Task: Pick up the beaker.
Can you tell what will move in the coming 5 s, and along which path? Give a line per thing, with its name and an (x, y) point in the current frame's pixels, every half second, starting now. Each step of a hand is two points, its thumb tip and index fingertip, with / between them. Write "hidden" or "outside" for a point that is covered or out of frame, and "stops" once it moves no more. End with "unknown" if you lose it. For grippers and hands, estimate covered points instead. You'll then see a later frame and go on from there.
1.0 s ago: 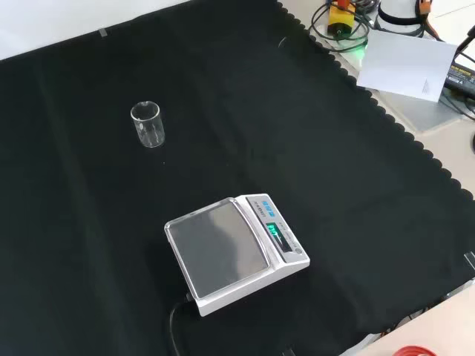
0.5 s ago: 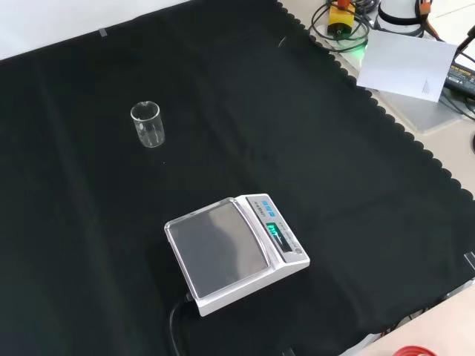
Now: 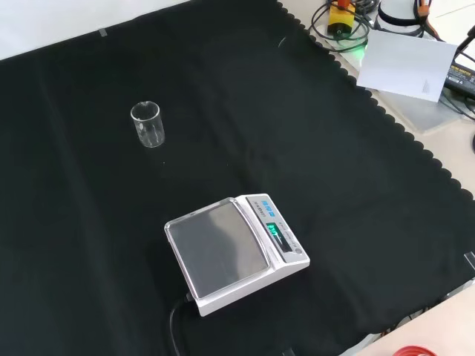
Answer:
clear glass beaker: (148, 125) (148, 125) (148, 125) (148, 125) (148, 125) (149, 124) (154, 121) (154, 120) (154, 119) (165, 119) (159, 111)
white five-fingered robot hand: outside (236, 45)/(171, 24) (219, 73)/(157, 51) (203, 100)/(142, 79) (170, 110)/(112, 88) (151, 103)/(92, 82) (164, 117)/(104, 106) (171, 121)/(114, 113) (179, 125)/(123, 121) (183, 127)/(146, 120) (177, 119)/(140, 111)

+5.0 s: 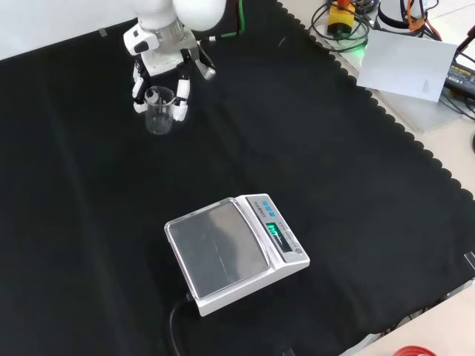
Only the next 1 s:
clear glass beaker: (159, 111) (178, 130) (197, 150)
white five-fingered robot hand: (177, 119)/(140, 111) (198, 138)/(158, 132) (219, 156)/(177, 154)

